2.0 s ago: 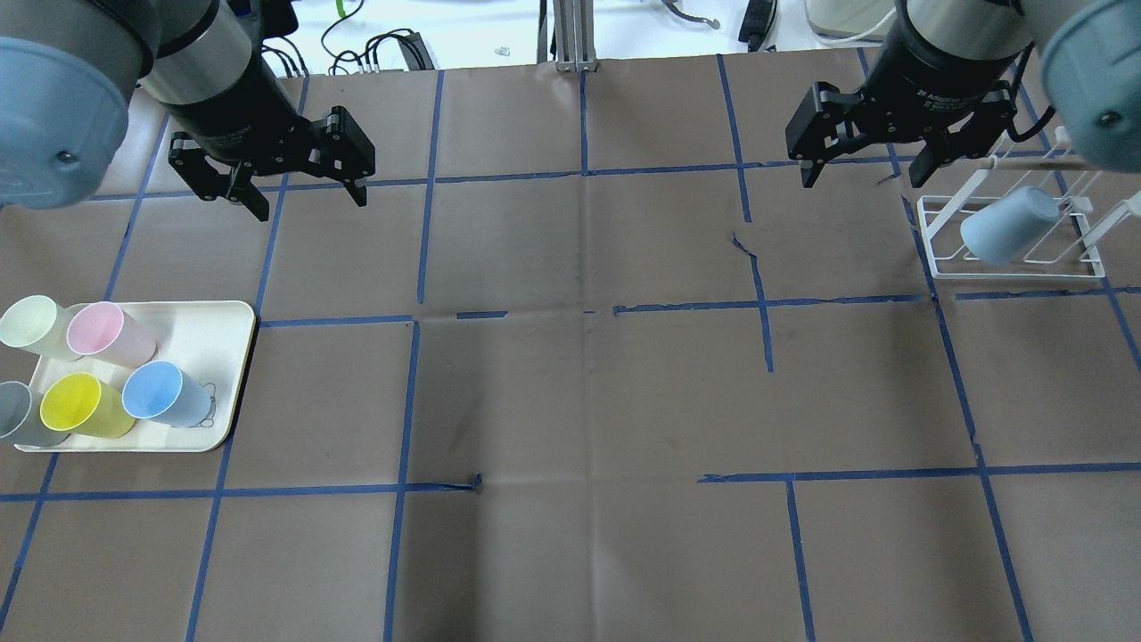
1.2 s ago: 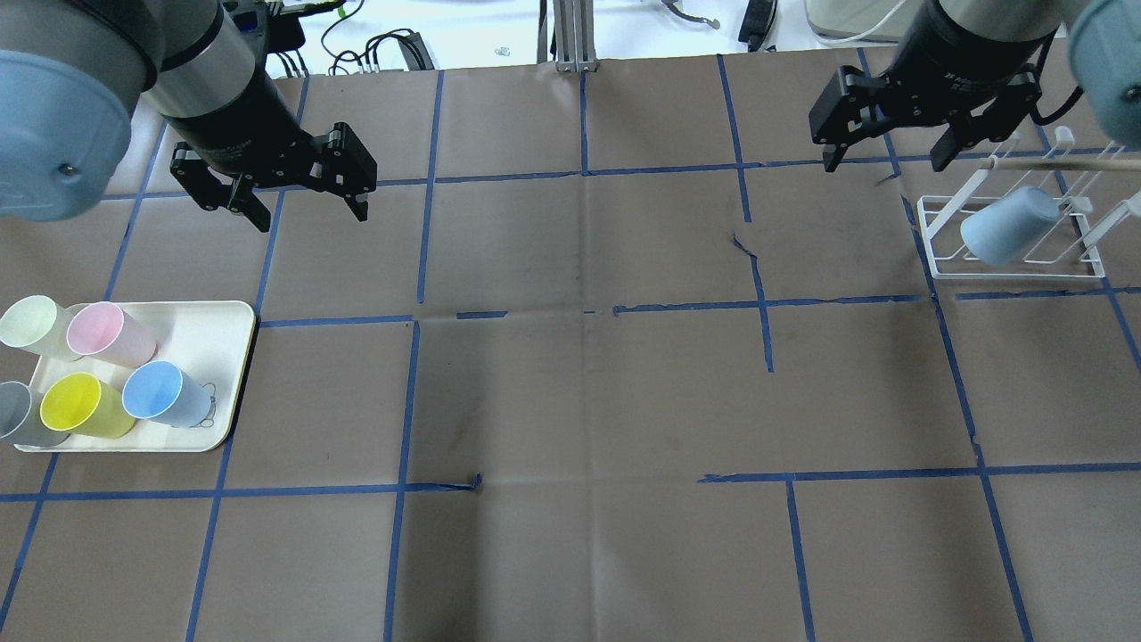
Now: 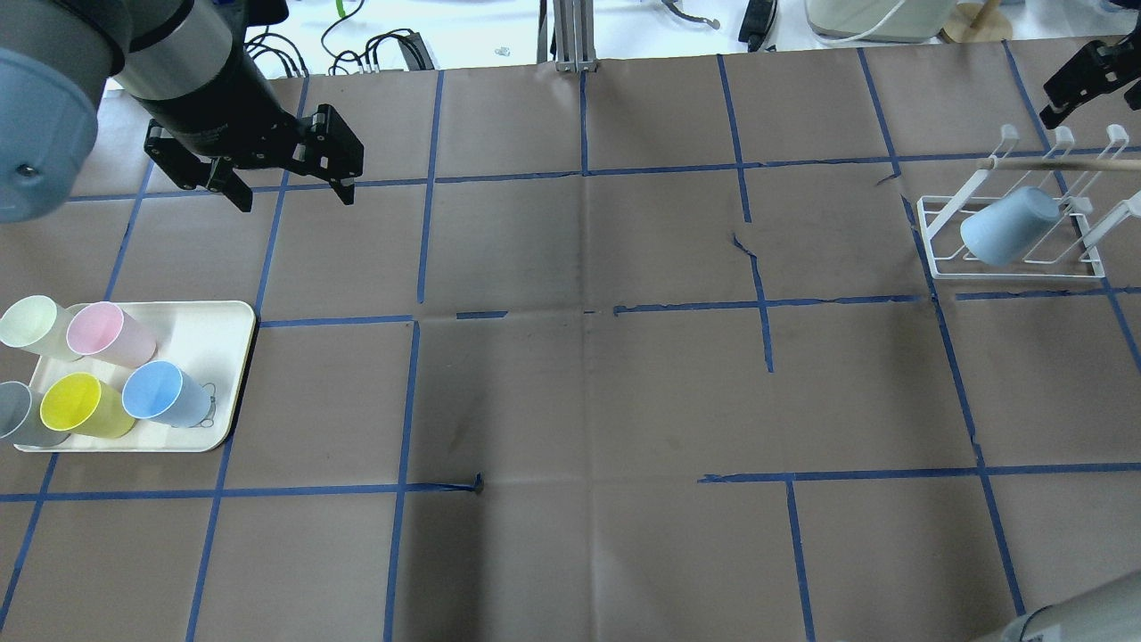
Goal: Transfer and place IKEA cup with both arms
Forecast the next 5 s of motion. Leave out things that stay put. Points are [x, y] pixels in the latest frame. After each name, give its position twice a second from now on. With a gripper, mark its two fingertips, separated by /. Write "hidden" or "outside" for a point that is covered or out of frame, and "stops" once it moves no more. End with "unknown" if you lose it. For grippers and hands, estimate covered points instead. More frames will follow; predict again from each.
light blue cup: [1009, 225] [1009, 225] [1009, 225] [1009, 225] [1008, 225] [1004, 226] [1002, 226] [1000, 225] [1008, 217] [1016, 209] [1032, 194]
robot's right gripper: [1050, 120]/[1128, 104] [1013, 166]/[1081, 154] [995, 203]/[1061, 193] [992, 215]/[1056, 206] [987, 221]/[1051, 213] [982, 228]/[1045, 220] [981, 219]/[1045, 210] [984, 217]/[1038, 212] [990, 212]/[1040, 207] [1010, 191]/[1057, 186] [1028, 173]/[1079, 167]

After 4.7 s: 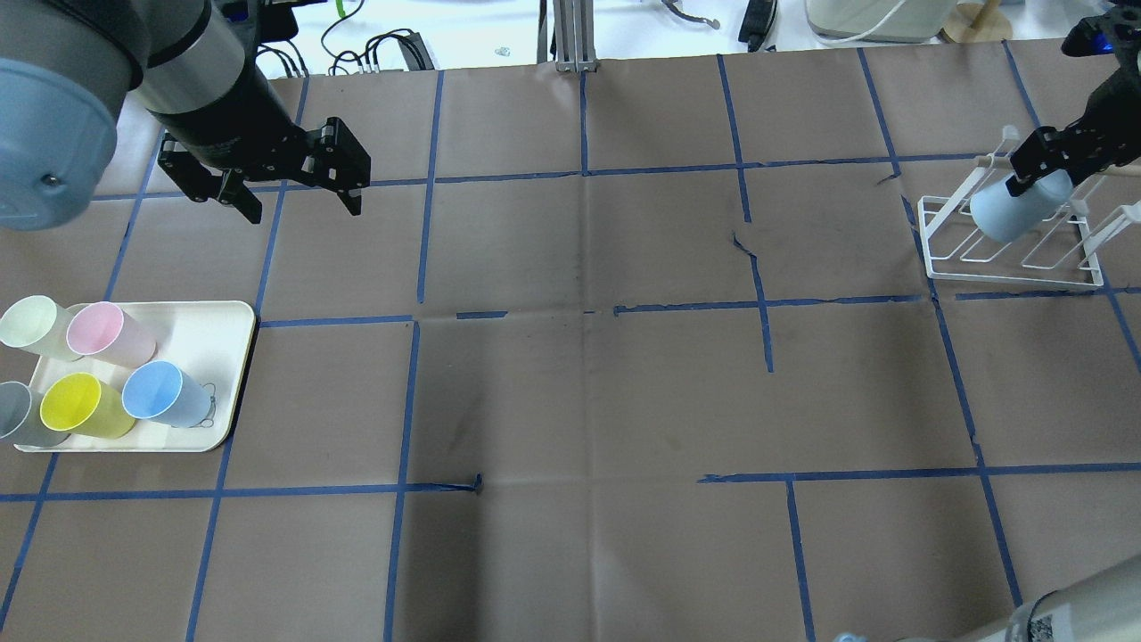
light blue cup: [1020, 205] [1041, 187] [981, 188] [862, 183] [703, 139] [625, 130] [595, 142] stops
robot's left gripper: [263, 215]/[354, 207] [264, 214]/[354, 207] [279, 212]/[364, 194] [257, 221]/[335, 203] [249, 221]/[307, 195] [331, 190]/[358, 133] [383, 140]/[391, 58] [432, 141]/[442, 56] [497, 143]/[510, 58] [538, 143]/[557, 59] [562, 122]/[570, 97]
robot's right gripper: [1015, 186]/[1064, 181] [1038, 164]/[1091, 158] [1012, 164]/[1063, 166] [890, 157]/[918, 190] [735, 93]/[741, 156] [623, 100]/[628, 167] [616, 107]/[621, 174] stops

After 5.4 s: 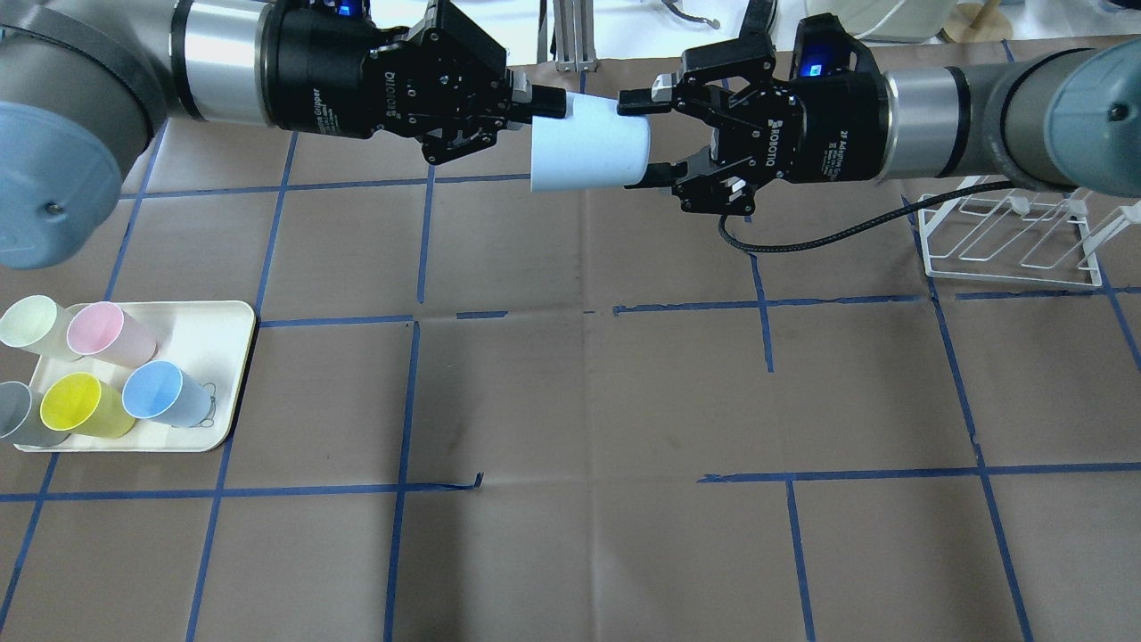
light blue cup: [590, 141] [587, 137] [543, 168] [387, 252] [222, 293] [173, 296] [172, 314] [173, 332] [177, 336] stops
robot's left gripper: [566, 110]/[567, 105] [565, 105]/[566, 102] [534, 149]/[536, 146] [399, 232]/[402, 231] [239, 277]/[242, 277] [192, 285]/[195, 286] [208, 303]/[211, 303] [196, 325]/[198, 325] [196, 327]/[203, 327] [173, 318]/[218, 320] [143, 281]/[216, 283]
robot's right gripper: [613, 104]/[618, 171] [626, 80]/[631, 178] [690, 61]/[687, 157] [754, 89]/[764, 168] [738, 134]/[797, 183] [757, 173]/[848, 186] [785, 181]/[882, 185] [789, 171]/[887, 176] [801, 161]/[899, 170] stops

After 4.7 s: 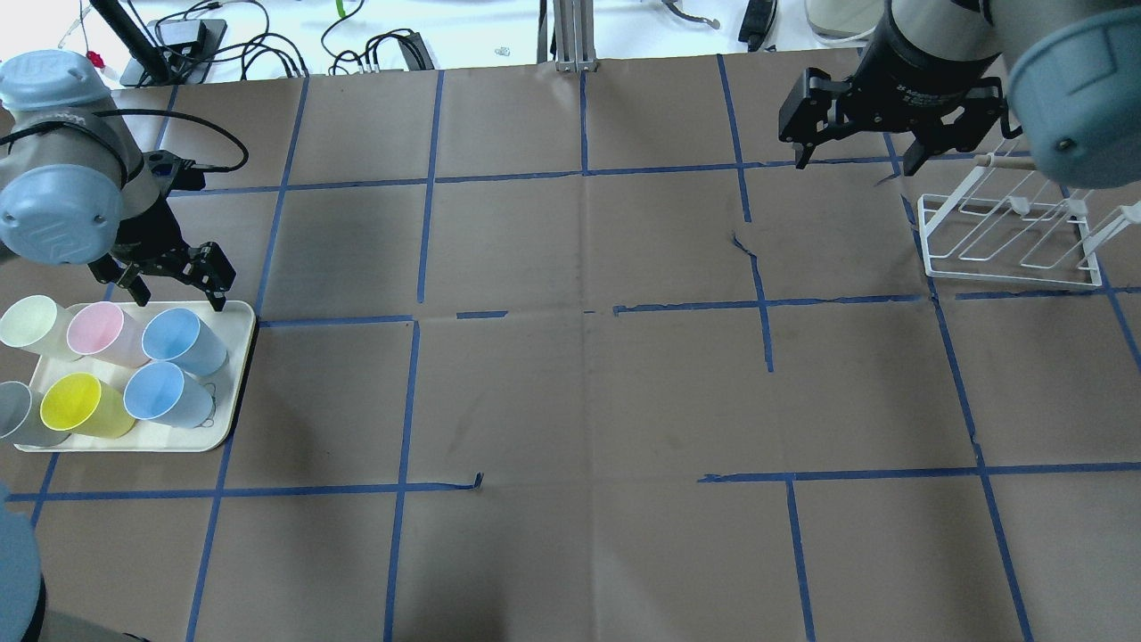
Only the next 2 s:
robot's left gripper: [150, 302]/[219, 306] [149, 254]/[224, 258] [209, 186]/[294, 200] [234, 217]/[322, 230] [236, 223]/[327, 225]
robot's right gripper: [802, 160]/[901, 169] [802, 160]/[901, 169] [802, 160]/[901, 169] [786, 173]/[885, 184] [789, 178]/[888, 188]

